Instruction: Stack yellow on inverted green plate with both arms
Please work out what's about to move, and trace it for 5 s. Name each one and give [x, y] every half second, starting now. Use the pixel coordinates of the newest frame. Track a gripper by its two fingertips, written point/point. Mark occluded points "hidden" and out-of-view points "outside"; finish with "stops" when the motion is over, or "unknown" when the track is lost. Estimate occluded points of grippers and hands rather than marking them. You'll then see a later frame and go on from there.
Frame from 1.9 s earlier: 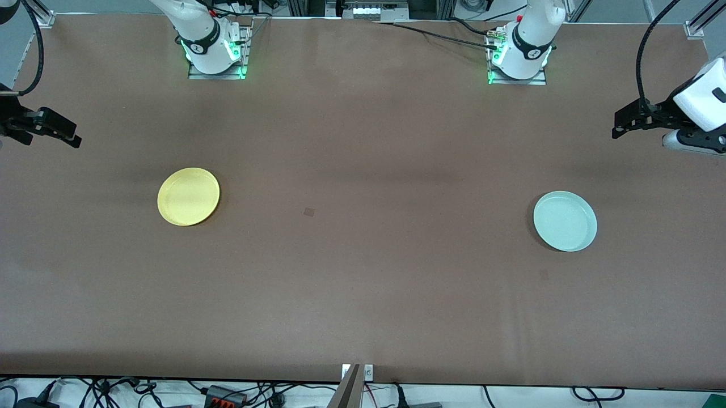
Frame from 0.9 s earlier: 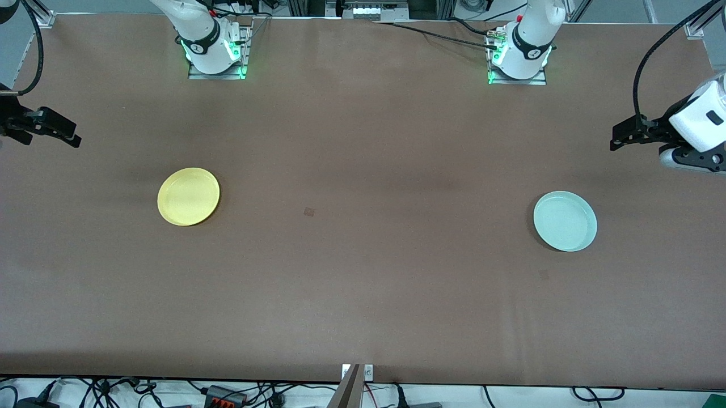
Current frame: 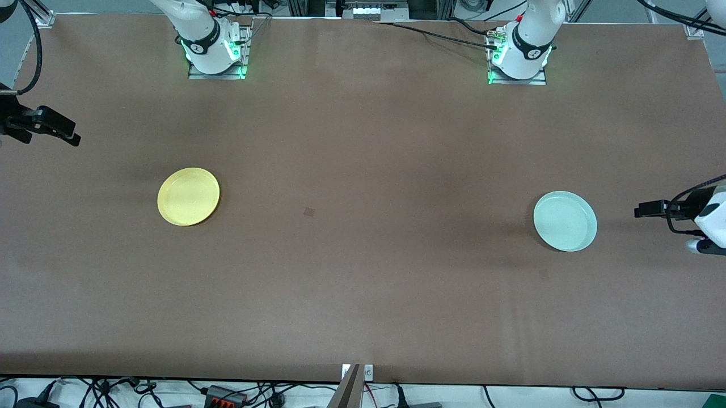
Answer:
pale green plate: [565, 221] [565, 221] [565, 221] [565, 221] [568, 223] [572, 226] [574, 228] [575, 230] [534, 227] [491, 225] [455, 220]
robot's left gripper: [636, 212]/[674, 215] [616, 219]/[647, 222] [596, 220]/[622, 222] [590, 221]/[609, 224] [591, 222]/[600, 223] [599, 227]/[599, 227] [630, 229]/[631, 230] [615, 238]/[616, 238] [553, 226]/[554, 226] [506, 210]/[507, 210] [468, 201]/[469, 201]
robot's right gripper: [32, 139]/[76, 142] [38, 141]/[81, 143] [55, 148]/[98, 149] [60, 150]/[102, 150] [65, 152]/[106, 153] [102, 169]/[136, 171] [141, 191]/[168, 193] [148, 190]/[173, 193] [157, 189]/[171, 191] [162, 189]/[169, 190] [163, 187]/[164, 188]

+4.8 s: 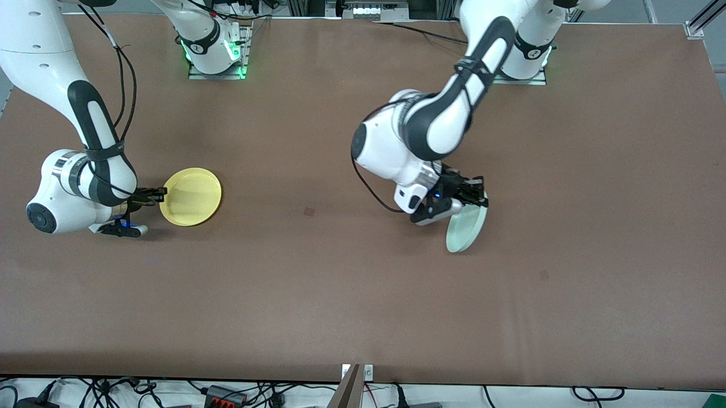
yellow plate: [191, 196] [186, 194] [189, 198] [213, 201] [215, 201] [226, 201] [302, 210] [358, 211] [387, 203] [387, 210] [388, 210]
pale green plate: [466, 223] [440, 215] [431, 211] [425, 211] [394, 212] [389, 212] [389, 212] [389, 212] [389, 212] [389, 212] hidden
robot's left gripper: [485, 204]/[486, 203] [455, 196]/[455, 196] [442, 188]/[443, 188] [422, 195]/[432, 189] [360, 195]/[389, 188] [355, 199]/[390, 192] [451, 221]/[492, 217] [534, 229]/[578, 229] [572, 212]/[615, 215] [587, 182]/[633, 187] [604, 165]/[651, 169]
robot's right gripper: [164, 189]/[166, 189] [156, 186]/[157, 186] [156, 193]/[157, 193] [183, 196]/[184, 196] [183, 196]/[184, 196] [192, 196]/[192, 196] [269, 199]/[270, 199] [328, 195]/[329, 195] [360, 188]/[360, 189] [360, 195]/[361, 195] [362, 194]/[363, 195]

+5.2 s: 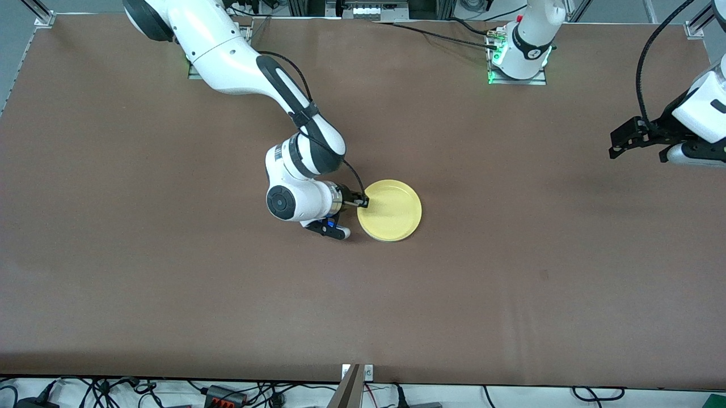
robot's left gripper: [612, 155]/[658, 159] [609, 143]/[655, 147] [609, 140]/[654, 143] [609, 142]/[653, 145] [612, 139]/[657, 142] stops
robot's right gripper: [361, 194]/[365, 195] [345, 199]/[369, 204] [269, 205]/[302, 209] [165, 207]/[201, 211] [85, 203]/[127, 209] [11, 178]/[59, 183] [13, 161]/[60, 165] [27, 147]/[72, 151] [31, 150]/[76, 154] stops

